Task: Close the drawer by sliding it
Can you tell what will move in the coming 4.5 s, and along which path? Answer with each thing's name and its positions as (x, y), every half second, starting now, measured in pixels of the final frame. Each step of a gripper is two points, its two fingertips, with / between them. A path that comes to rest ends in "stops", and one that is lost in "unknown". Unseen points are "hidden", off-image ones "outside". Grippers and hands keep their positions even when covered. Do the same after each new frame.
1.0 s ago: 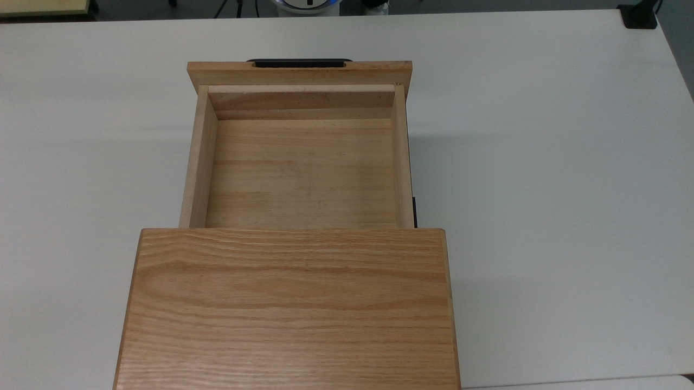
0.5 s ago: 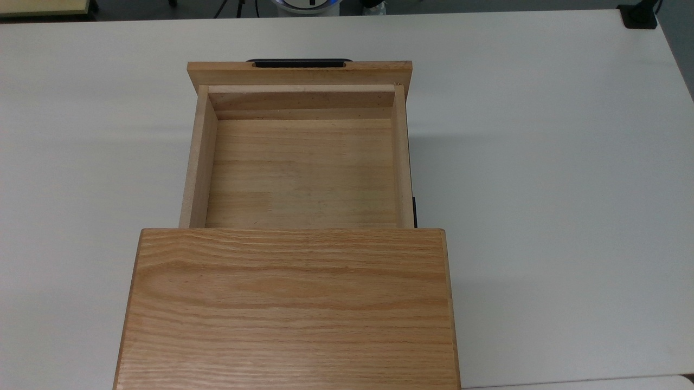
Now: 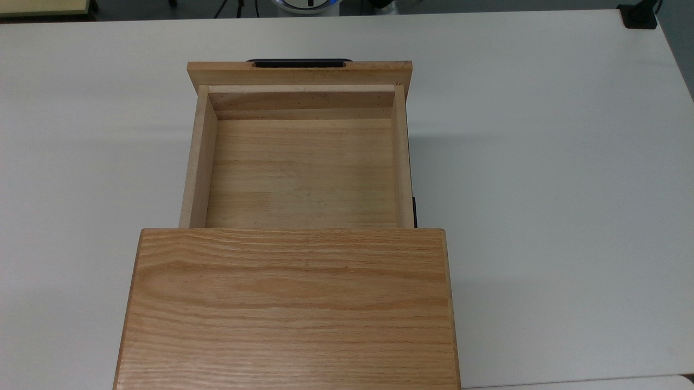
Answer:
wooden drawer with black handle: (299, 152) (299, 152) (298, 163) (296, 228) (292, 301) (286, 326) stops
gripper: (246, 5)/(308, 4) (267, 34)/(304, 32) (302, 69)/(303, 69) (295, 136)/(296, 136) (278, 208)/(279, 208) (270, 234)/(270, 234) (241, 141)/(276, 163) outside outside/(311, 2) unknown

